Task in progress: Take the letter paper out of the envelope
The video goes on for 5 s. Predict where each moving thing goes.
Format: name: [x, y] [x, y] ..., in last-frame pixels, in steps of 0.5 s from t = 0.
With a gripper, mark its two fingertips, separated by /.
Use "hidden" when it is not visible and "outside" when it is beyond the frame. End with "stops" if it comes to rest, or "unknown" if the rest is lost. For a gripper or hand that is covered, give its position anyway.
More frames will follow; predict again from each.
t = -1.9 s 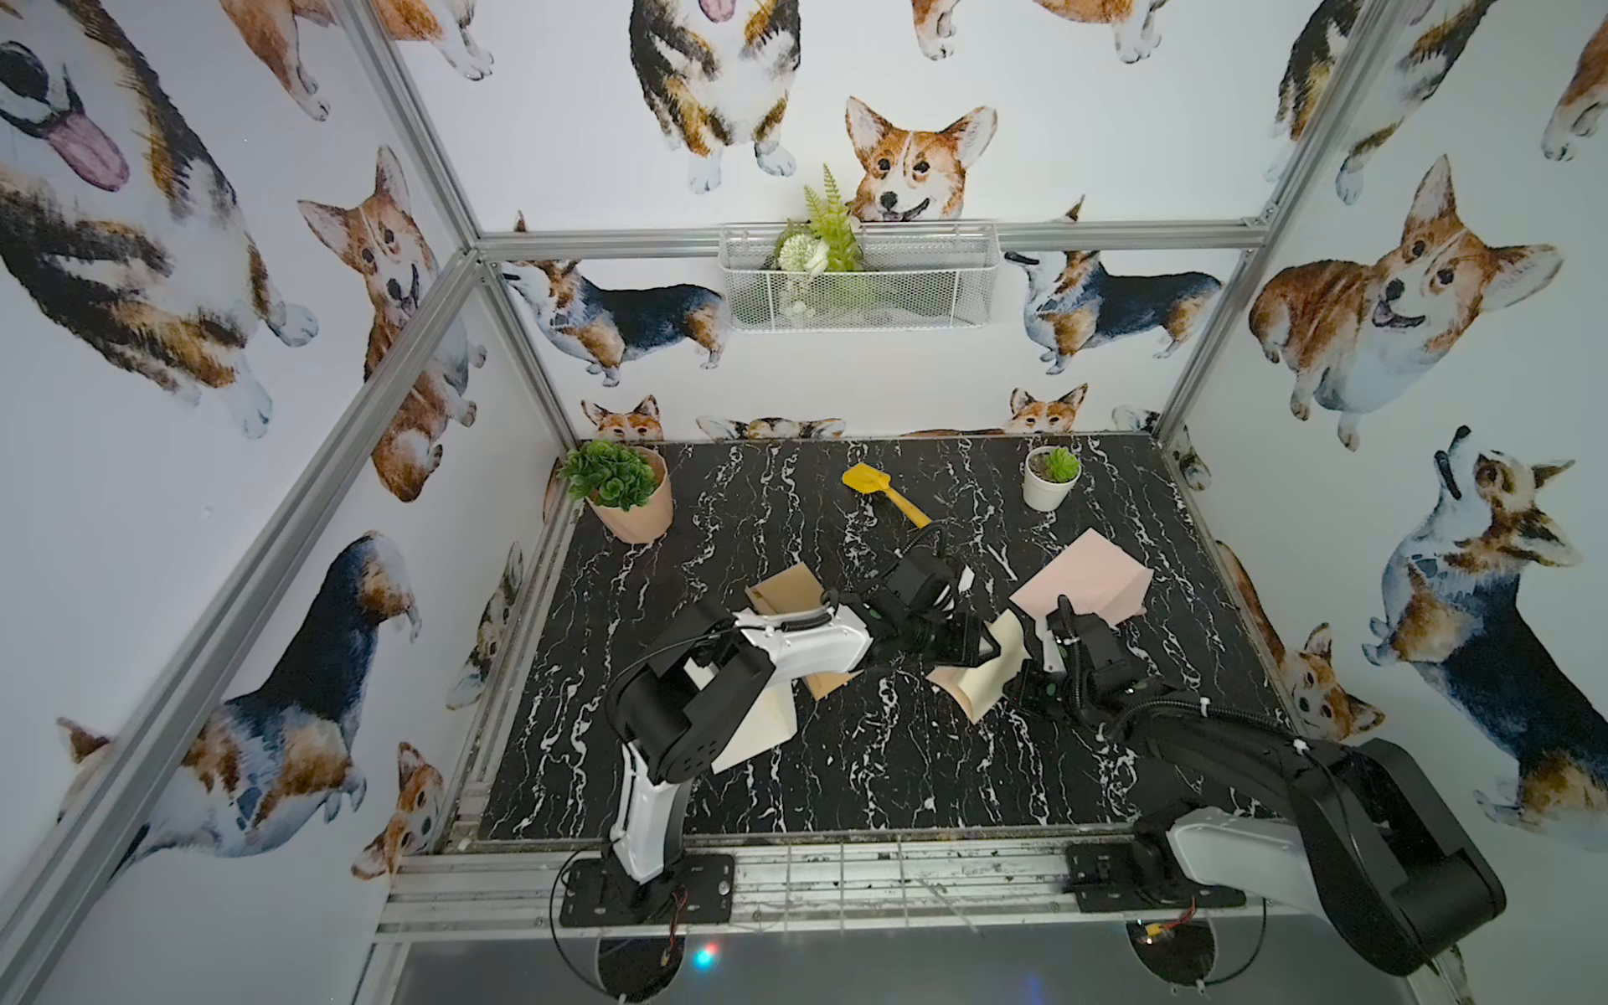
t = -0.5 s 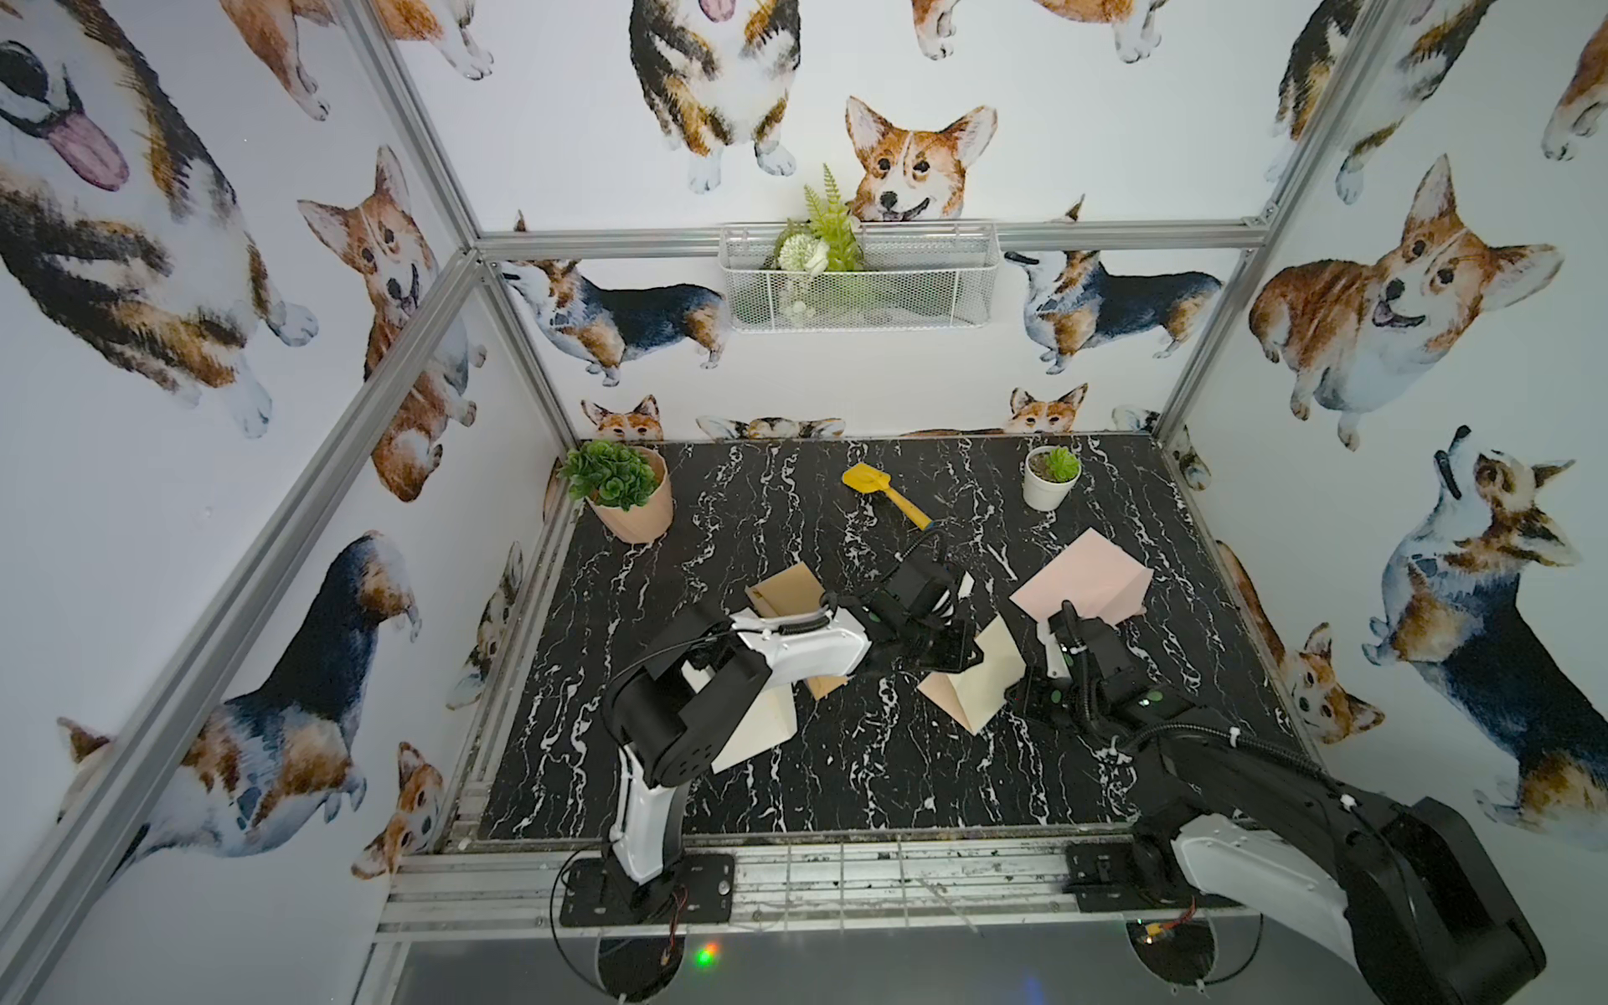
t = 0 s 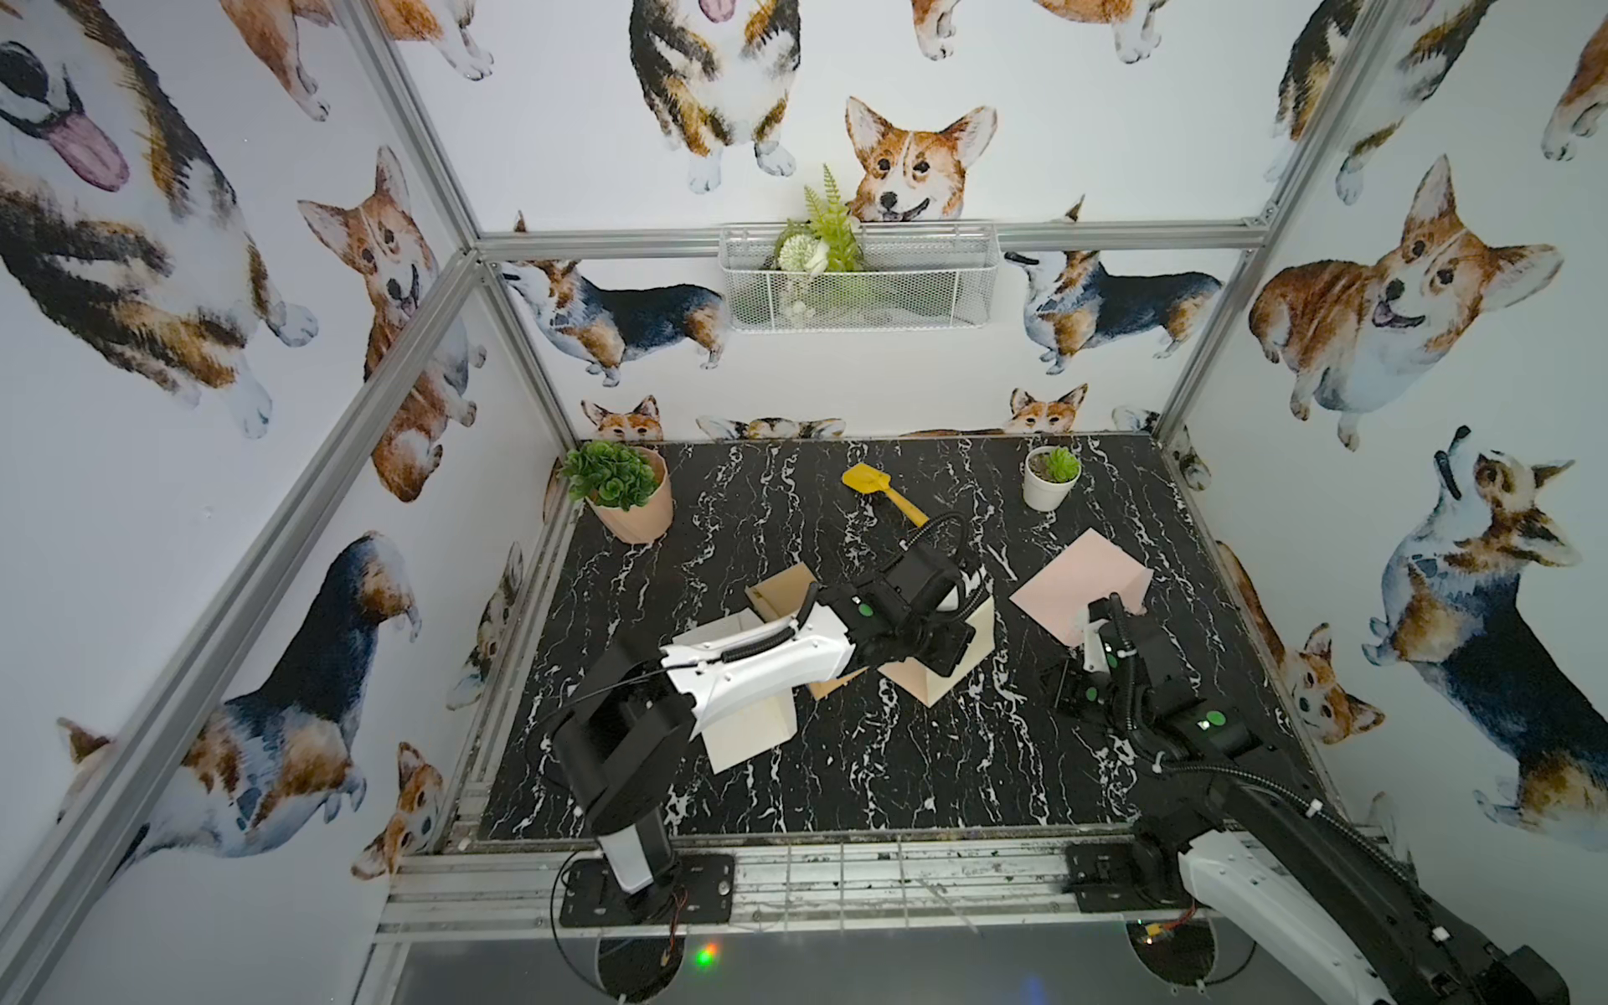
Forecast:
peach folded letter paper: [940, 648] hidden [932, 716] [941, 721] [937, 716] [945, 694] [957, 680] [970, 685] [968, 694] [969, 686] [982, 660]
robot's left gripper: [963, 639]/[963, 640] [966, 712]/[966, 712] [963, 761]/[963, 761] [965, 781]/[965, 781] [964, 784]/[964, 784] [949, 780]/[956, 802] [940, 751]/[954, 777] [916, 688]/[917, 689] [969, 724]/[969, 724] [958, 736]/[958, 736] [947, 736]/[947, 736]
robot's right gripper: [1034, 678]/[1037, 679] [1027, 654]/[1028, 654] [994, 679]/[995, 680] [966, 711]/[966, 711] [944, 717]/[944, 717] [931, 700]/[931, 700] [961, 683]/[962, 683] [978, 690]/[978, 690] [972, 686]/[972, 686] [970, 678]/[970, 678] [985, 647]/[986, 647]

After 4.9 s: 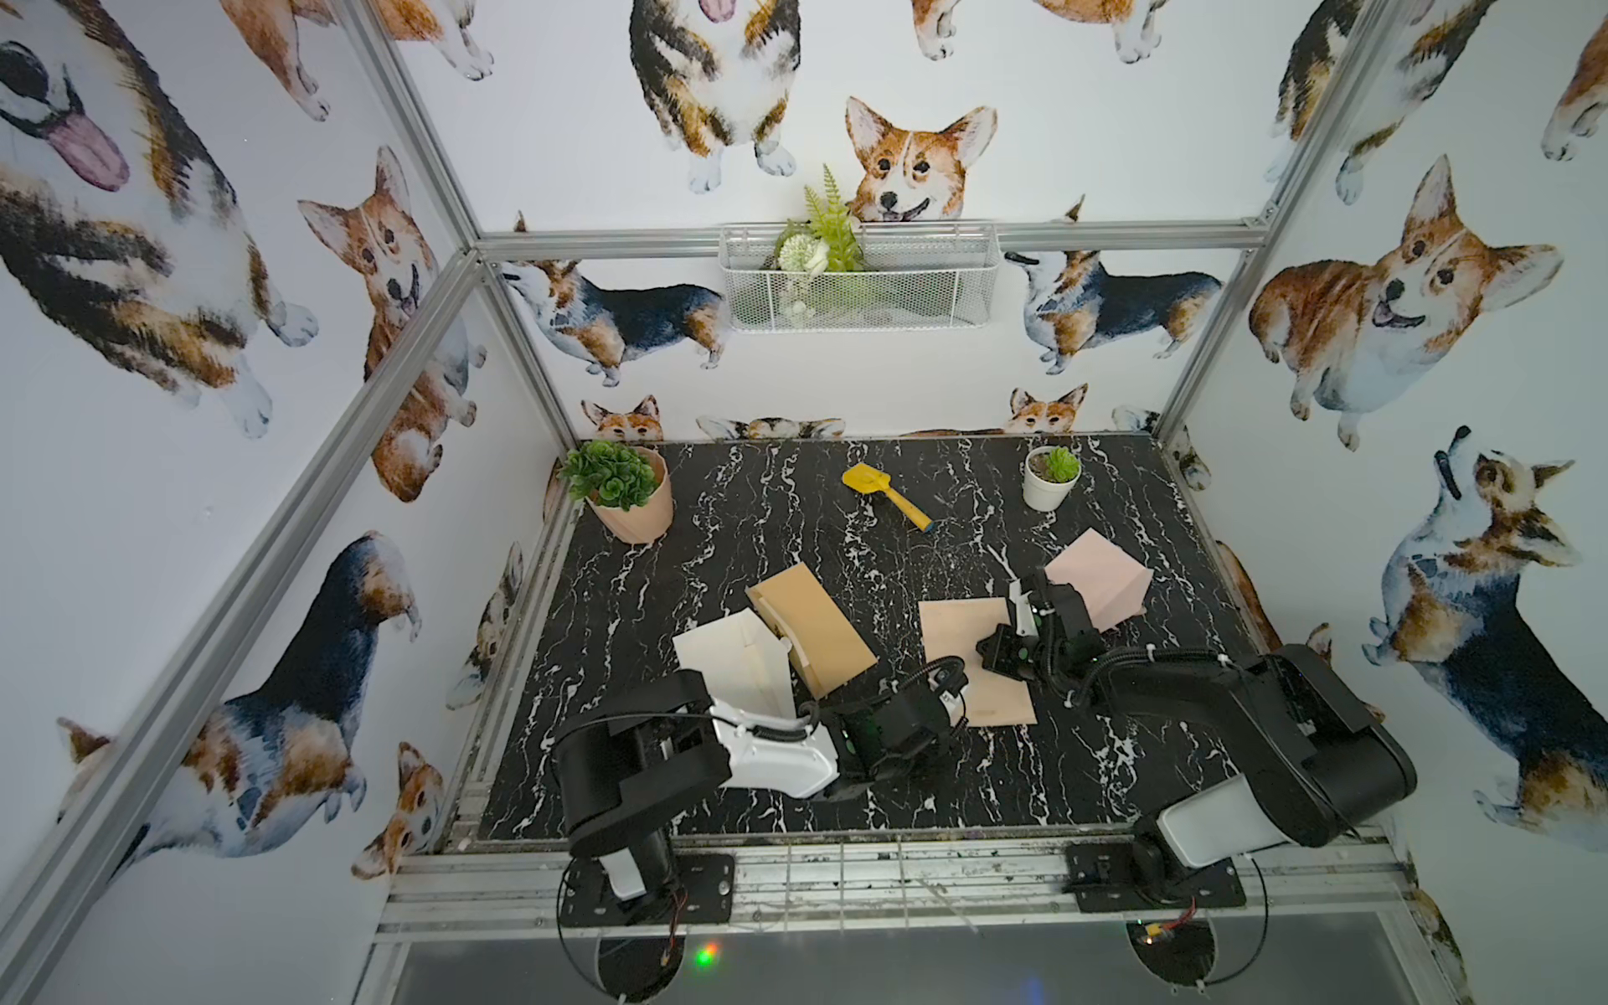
peach folded letter paper: [977, 661] [1002, 656] [1002, 656] [1001, 656] [1010, 655] [1025, 643] [1010, 611] [984, 574] [983, 556] stops
robot's left gripper: [948, 739]/[949, 739] [913, 659]/[913, 659] [788, 609]/[823, 615] [772, 597]/[798, 595] [777, 599]/[803, 597] [784, 596]/[808, 596] [785, 596]/[808, 595] [784, 594]/[808, 594] [781, 593]/[807, 593] [765, 596]/[795, 593] [763, 596]/[793, 592]
robot's right gripper: [982, 651]/[982, 651] [1014, 644]/[1015, 644] [937, 646]/[946, 646] [930, 660]/[931, 660] [979, 672]/[979, 673] [1024, 652]/[1025, 652] [1011, 608]/[1011, 608] [982, 564]/[983, 565] [912, 576]/[922, 575] [832, 665]/[854, 654] [803, 684]/[830, 667]

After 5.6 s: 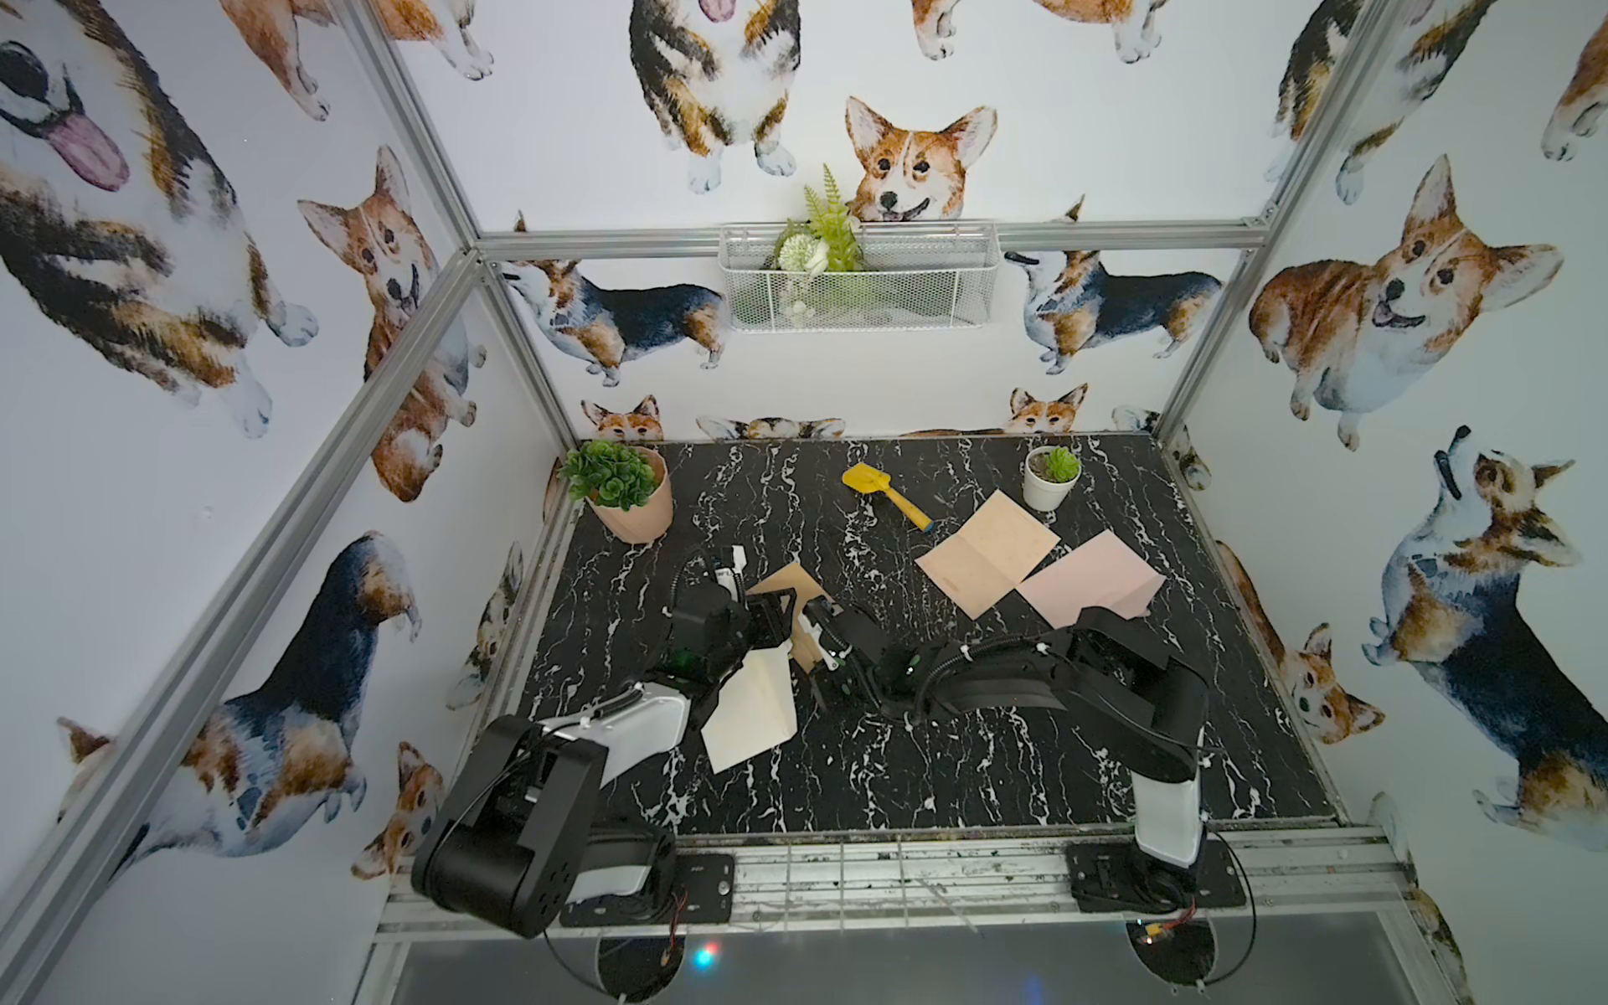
brown kraft envelope: [807, 626] [840, 619] [864, 619] [877, 628] [895, 634] [894, 642] [889, 646] [889, 646] [897, 651] stops
cream letter paper: hidden hidden [864, 624] [874, 633] [889, 639] [887, 647] [882, 651] [882, 651] hidden hidden hidden
robot's right gripper: [811, 677]/[814, 676] [878, 662]/[879, 661] [895, 669]/[895, 668] [912, 675]/[913, 674] [934, 680]/[935, 679] [910, 708]/[933, 679] [884, 690]/[912, 678] [863, 691]/[893, 681] [841, 661]/[855, 645] [829, 670]/[837, 659] [834, 666]/[848, 645]

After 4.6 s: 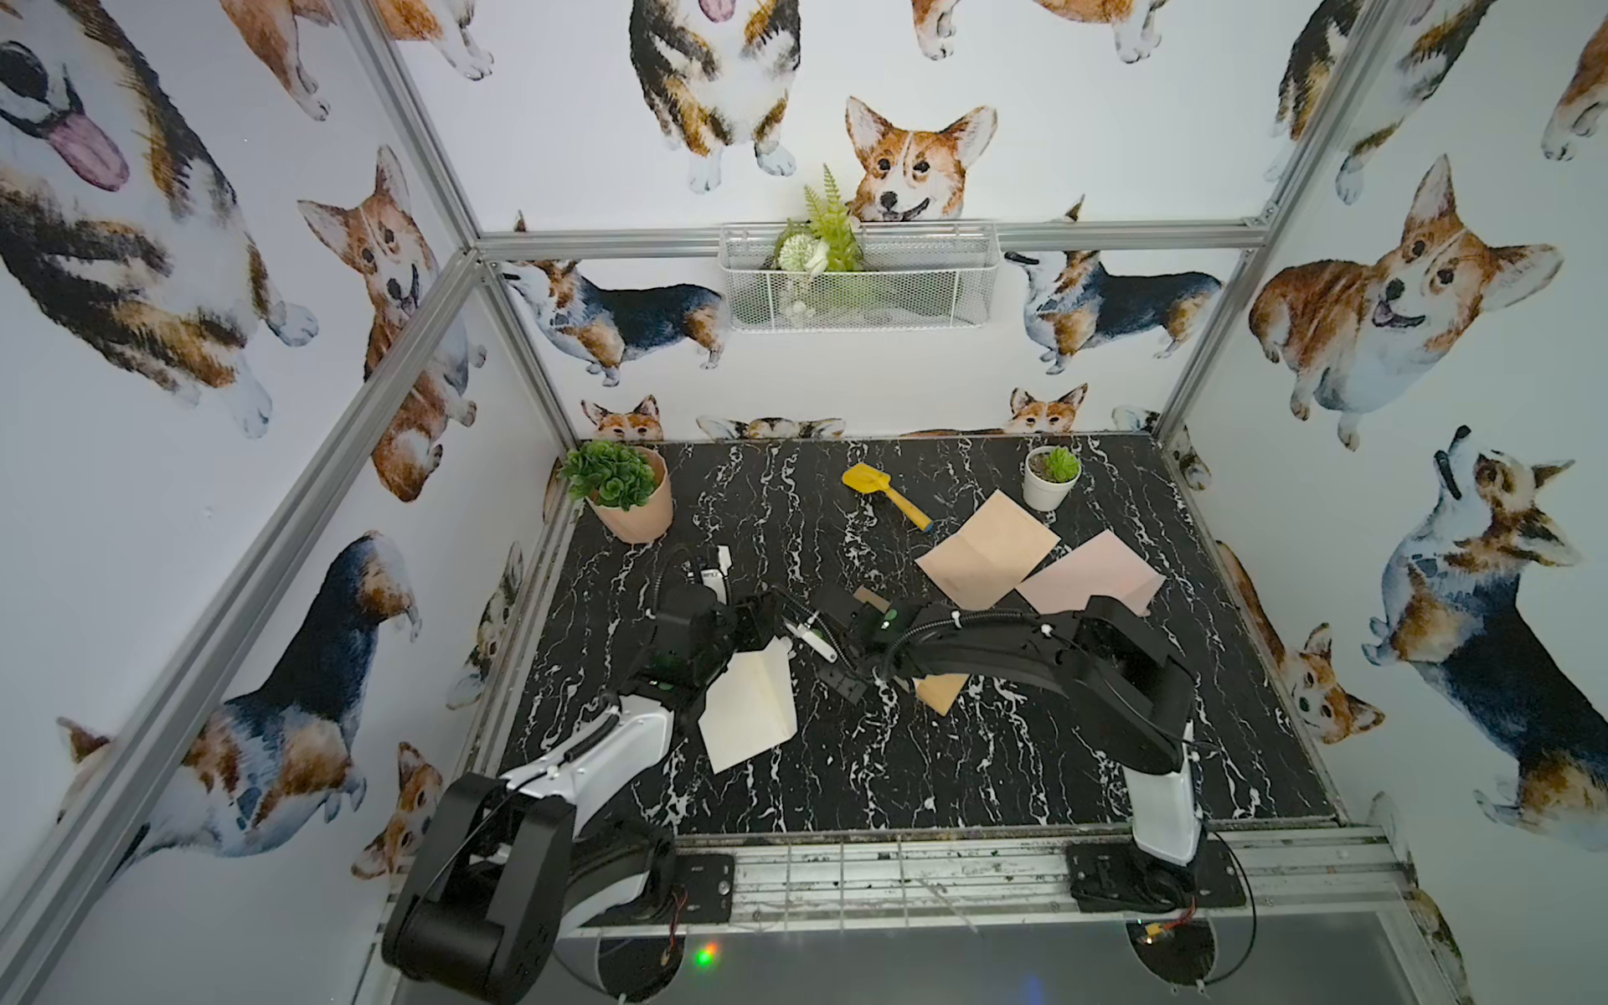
brown kraft envelope: [902, 651] [907, 651] [906, 648] [897, 653] [882, 665] [886, 675] stops
robot's right gripper: [834, 672]/[842, 661] [834, 661]/[848, 640] [840, 662]/[850, 644] [848, 659]/[848, 658] [835, 679]/[835, 679] [845, 723]/[858, 660] [904, 688]/[939, 674] [929, 726]/[963, 737] [912, 709]/[947, 725] [910, 698]/[944, 717] [932, 685]/[940, 689]

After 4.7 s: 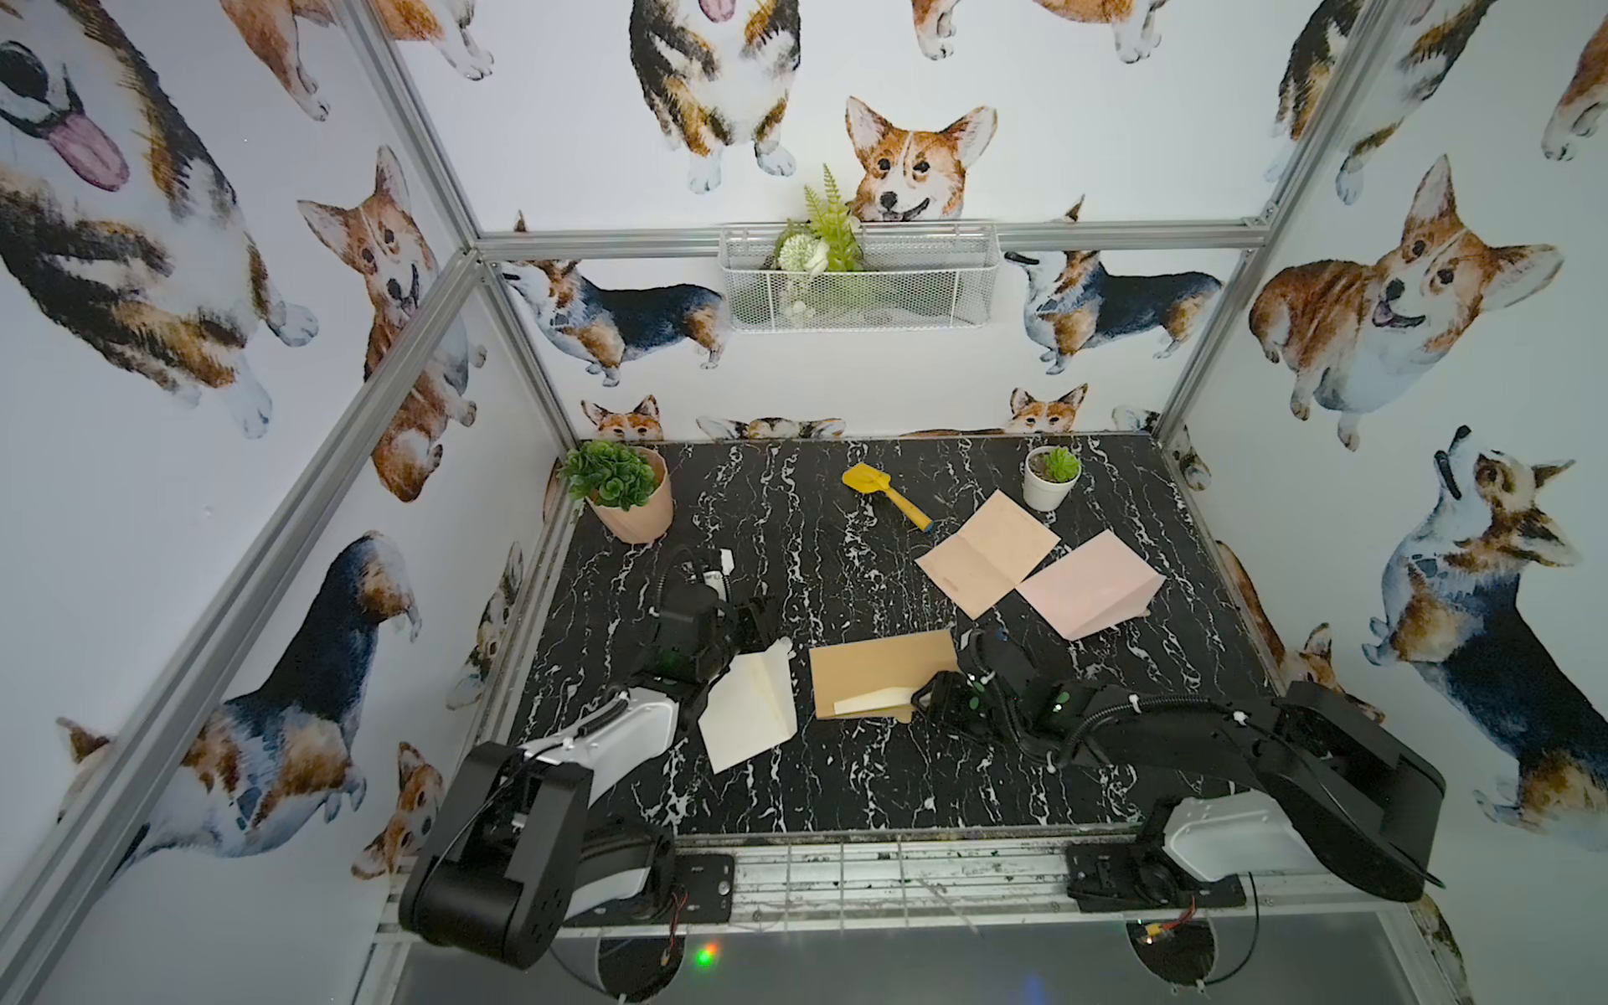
brown kraft envelope: [884, 676] [882, 689] [895, 682] [908, 657] [907, 637] [903, 637] [900, 635] [898, 629] stops
cream letter paper: [879, 681] [879, 698] [893, 693] [906, 668] [907, 647] [901, 647] [899, 645] [897, 638] stops
robot's left gripper: [750, 602]/[779, 597] [750, 600]/[779, 595] [773, 592]/[799, 591] [810, 586]/[834, 597] [841, 593]/[863, 615] [857, 598]/[879, 623] [865, 605]/[873, 615] stops
robot's right gripper: [914, 700]/[940, 715] [939, 682]/[943, 684] [942, 649]/[943, 649] [946, 624]/[946, 624] [944, 615]/[945, 615] [940, 614]/[941, 614] [938, 613]/[939, 613] [943, 611]/[943, 611] [952, 612]/[961, 605] [916, 631]/[922, 627] [913, 614]/[918, 611]

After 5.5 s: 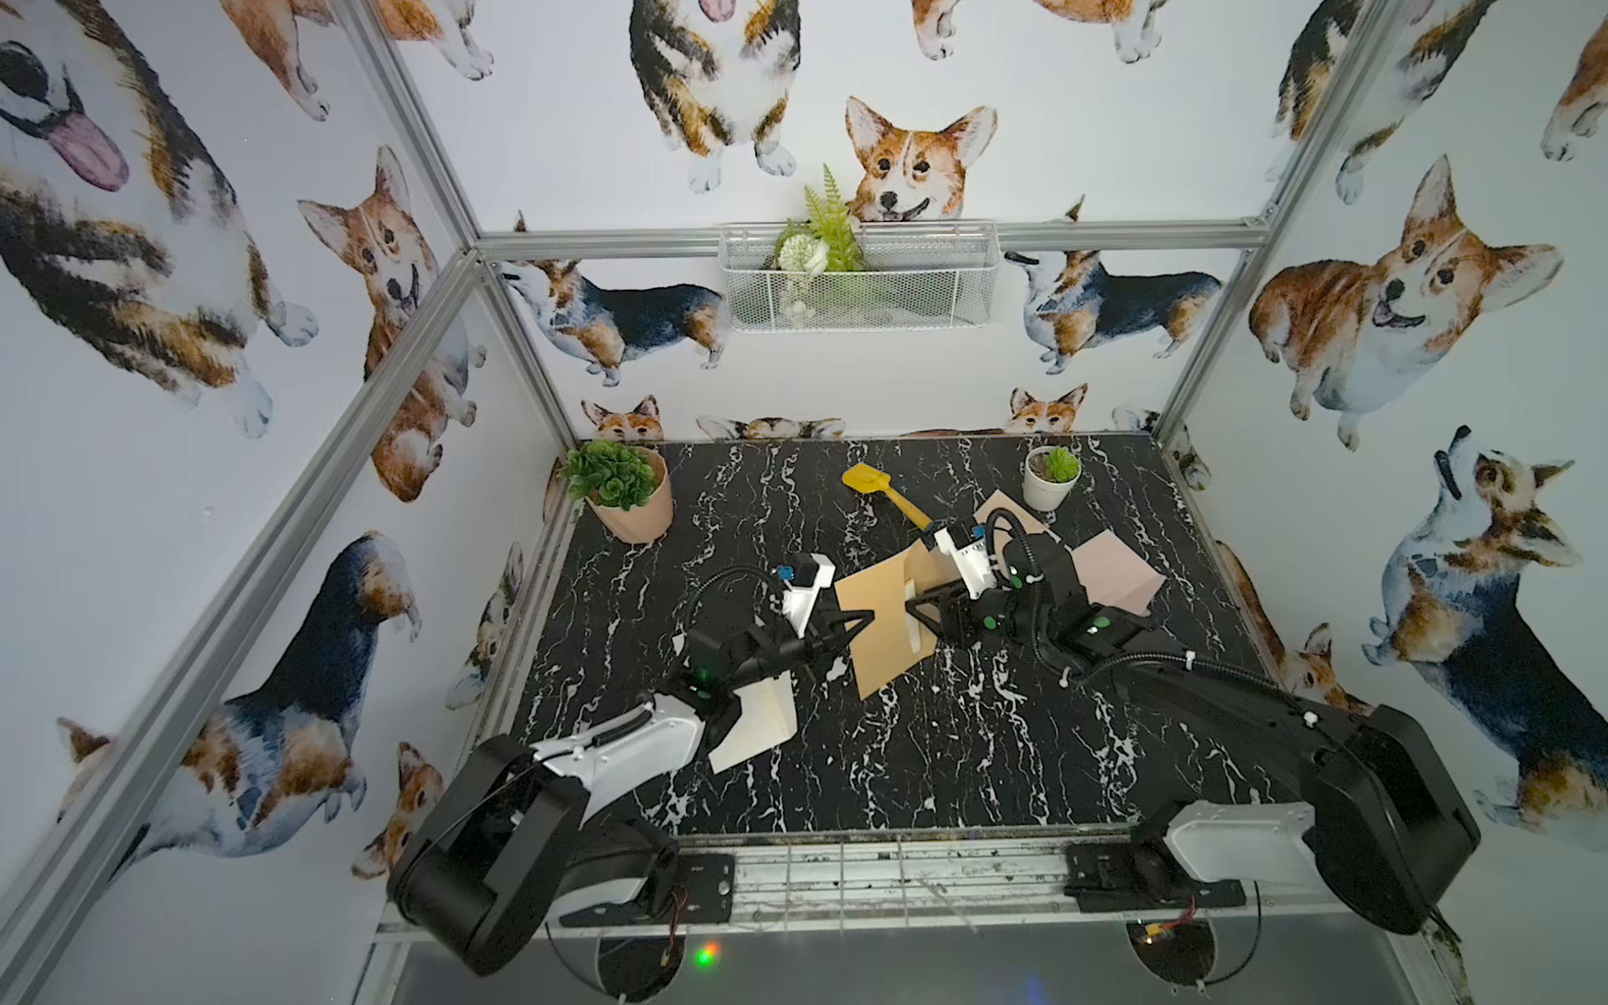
brown kraft envelope: [895, 618] [892, 616] [895, 620] [898, 626] [904, 628] [912, 630] [919, 634] [909, 632] [877, 603] [841, 566] [807, 523]
cream letter paper: [892, 626] [892, 626] [894, 632] [897, 639] [904, 645] [912, 647] [921, 651] [940, 640] [951, 655] [958, 683] [965, 724]
robot's left gripper: [872, 614]/[873, 614] [873, 612]/[873, 612] [873, 612]/[873, 613] [872, 613]/[872, 613] [868, 610]/[870, 612] [870, 613]/[871, 613] [876, 617]/[876, 618] [865, 609]/[868, 612] [842, 596]/[843, 596] [803, 540]/[803, 540] [769, 510]/[770, 510]
robot's right gripper: [907, 605]/[924, 596] [900, 600]/[916, 590] [896, 609]/[912, 597] [901, 614]/[905, 610] [910, 615]/[911, 614] [921, 617]/[921, 617] [934, 619]/[934, 619] [949, 608]/[949, 608] [973, 597]/[974, 597] [969, 651]/[970, 651] [969, 687]/[970, 687]

